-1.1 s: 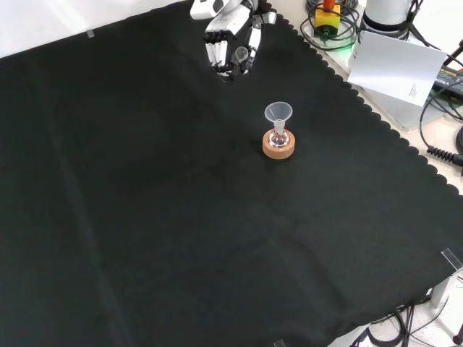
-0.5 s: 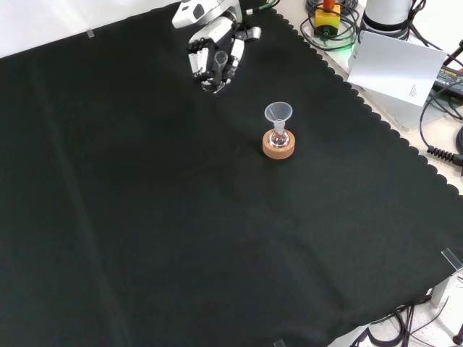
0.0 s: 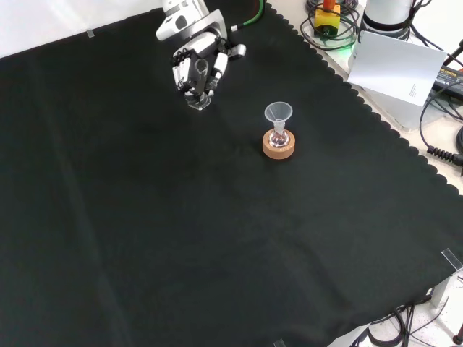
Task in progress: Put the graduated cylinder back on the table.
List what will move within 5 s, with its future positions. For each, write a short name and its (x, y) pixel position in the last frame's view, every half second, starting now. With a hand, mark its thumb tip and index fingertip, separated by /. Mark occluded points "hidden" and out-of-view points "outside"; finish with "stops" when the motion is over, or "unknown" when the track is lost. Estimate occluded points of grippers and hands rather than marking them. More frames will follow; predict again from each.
clear graduated cylinder: (200, 85) (187, 94) (179, 100) (175, 105) (174, 108) (174, 108) (174, 108) stops
five-fingered robot hand: (208, 93)/(193, 90) (194, 101)/(180, 99) (186, 107)/(172, 107) (181, 112)/(168, 113) (180, 115)/(166, 116) (180, 116)/(166, 116) (182, 115)/(163, 117) (185, 114)/(160, 118) (185, 107)/(148, 112) (185, 96)/(137, 97) (188, 73)/(134, 69)

